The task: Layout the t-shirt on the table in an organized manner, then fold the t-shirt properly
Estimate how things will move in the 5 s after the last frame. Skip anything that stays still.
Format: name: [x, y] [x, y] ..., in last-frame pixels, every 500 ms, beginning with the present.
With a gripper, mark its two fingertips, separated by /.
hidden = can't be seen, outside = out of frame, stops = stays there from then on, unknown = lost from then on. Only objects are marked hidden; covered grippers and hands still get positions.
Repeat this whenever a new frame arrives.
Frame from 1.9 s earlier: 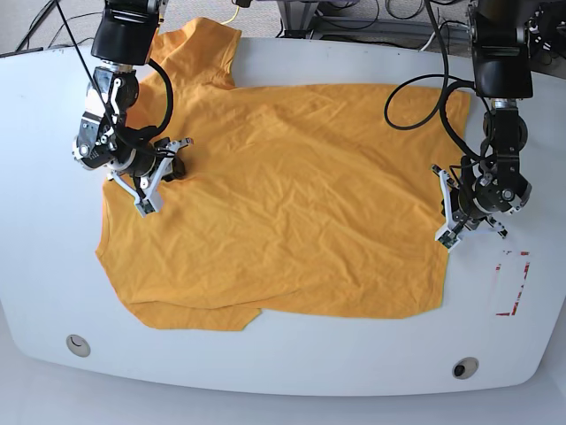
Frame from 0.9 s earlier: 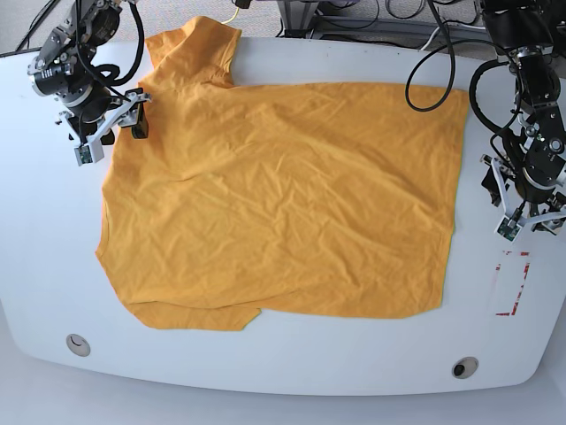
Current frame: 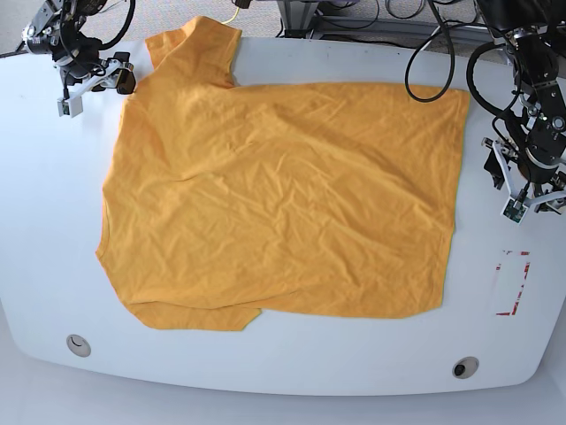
robot's left gripper: [531, 212]/[499, 193] [535, 183]/[504, 165] [545, 182]/[514, 165] [546, 183]/[514, 166] [545, 183]/[513, 166] [545, 181]/[513, 164] [543, 168]/[511, 151] [540, 137]/[507, 125] [519, 145]/[487, 134] [479, 134]/[447, 118] [490, 123]/[458, 109]
robot's right gripper: [129, 95]/[105, 92] [151, 100]/[127, 99] [153, 102]/[114, 102] [166, 92]/[130, 91] [181, 94]/[145, 95] [169, 104]/[149, 104] [154, 108]/[153, 107] stops

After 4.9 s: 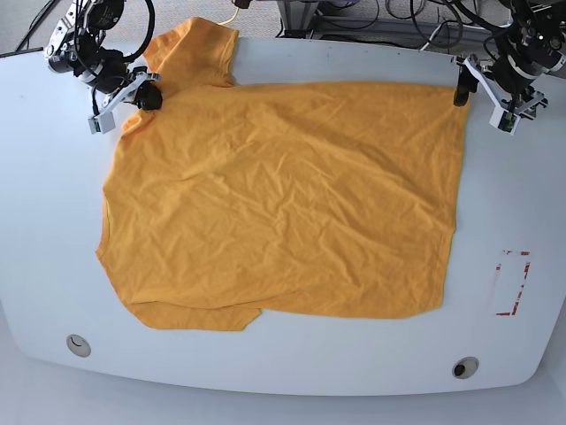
orange t-shirt: [274, 191] [274, 191] [274, 191] [274, 191] [275, 191] [275, 191] [271, 187] [266, 186] [259, 200] [258, 209] [258, 218]
robot's left gripper: [490, 124]/[458, 110] [478, 115]/[448, 102] [473, 117]/[443, 104] [471, 112]/[442, 98] [471, 118]/[444, 105] [458, 111]/[456, 110] [458, 107]/[457, 106] [465, 121]/[464, 120] [470, 165]/[468, 165] [477, 190]/[476, 190] [457, 181]/[456, 180]
robot's right gripper: [154, 108]/[153, 107] [155, 107]/[153, 107] [154, 107]/[152, 107] [154, 107]/[152, 107] [154, 107]/[152, 107] [154, 105]/[152, 105] [150, 95]/[148, 95] [138, 88]/[136, 89] [123, 123]/[122, 123] [130, 152]/[128, 152] [126, 166]/[125, 166]

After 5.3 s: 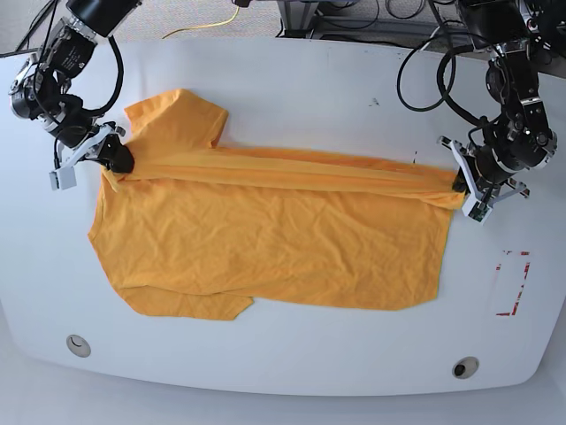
robot's left gripper: [457, 193]/[456, 193] [460, 199]/[452, 195] [472, 205]/[445, 190] [493, 226]/[460, 207] [510, 244]/[474, 225] [511, 242]/[475, 222] [510, 238]/[474, 219] [509, 237]/[474, 218] [509, 237]/[474, 217] [506, 221]/[471, 201] [507, 216]/[472, 196]
robot's right gripper: [125, 172]/[124, 172] [123, 179]/[122, 179] [133, 179]/[110, 174] [133, 169]/[94, 169] [160, 131]/[122, 132] [176, 135]/[143, 133] [175, 127]/[174, 127] [151, 136]/[150, 136] [169, 182]/[168, 182] [173, 215]/[173, 215] [169, 235]/[161, 233]

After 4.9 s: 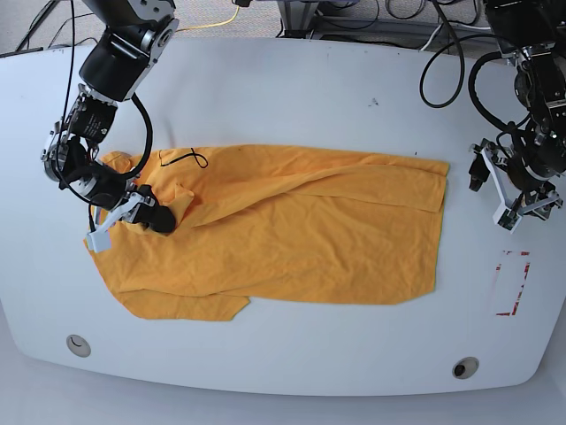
robot's right gripper: [168, 231]/[166, 231] [174, 228]/[143, 222] [135, 187]/[97, 191] [139, 174]/[99, 188] [145, 178]/[103, 199] [183, 195]/[141, 225] [208, 198]/[167, 228] [204, 209]/[175, 228] [199, 211]/[182, 222] [191, 216]/[191, 217] [180, 245]/[180, 245]

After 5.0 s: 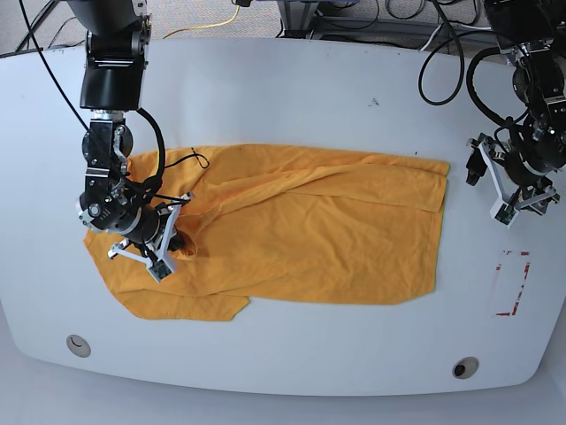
robot's left gripper: [504, 210]/[470, 189] [504, 210]/[470, 189] [504, 210]/[470, 189] [504, 211]/[470, 190] [504, 211]/[470, 190] [495, 227]/[470, 211] [472, 237]/[446, 221] [477, 237]/[441, 214] [480, 231]/[445, 208] [484, 230]/[453, 210] [507, 220]/[476, 204]
robot's right gripper: [180, 245]/[180, 245] [178, 269]/[176, 270] [200, 271]/[160, 292] [183, 221]/[142, 247] [180, 214]/[139, 235] [127, 234]/[99, 243] [121, 195]/[90, 202] [117, 183]/[81, 184] [111, 185]/[81, 181] [99, 180]/[97, 180] [96, 169]/[94, 169]

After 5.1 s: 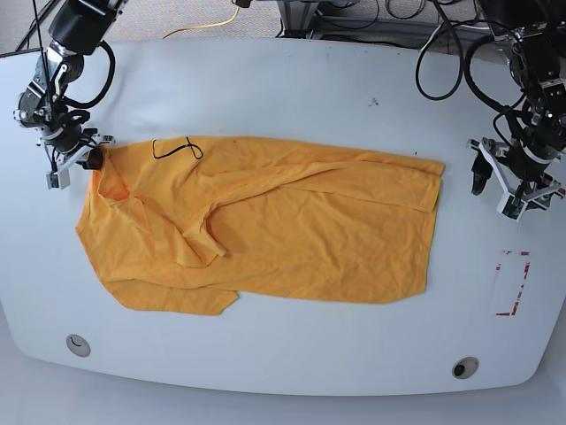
orange t-shirt: [250, 221] [250, 221] [250, 221] [250, 221] [250, 221] [250, 221] [252, 189] [258, 163] [260, 147] [257, 137] [254, 135]
robot's left gripper: [506, 215]/[476, 200] [472, 200]/[437, 179] [448, 196]/[416, 175] [443, 186]/[411, 166] [436, 185]/[419, 175] [429, 173]/[427, 171] [437, 138]/[435, 136] [461, 116]/[459, 115] [461, 90]/[459, 89] [460, 77]/[458, 75] [479, 90]/[453, 68]
robot's right gripper: [96, 169]/[94, 169] [97, 170]/[95, 170] [97, 170]/[95, 170] [97, 170]/[95, 169] [98, 170]/[95, 170] [98, 164]/[96, 164] [96, 128]/[93, 128] [97, 94]/[95, 94] [90, 80]/[87, 80] [90, 74]/[87, 74] [95, 74]/[73, 75]

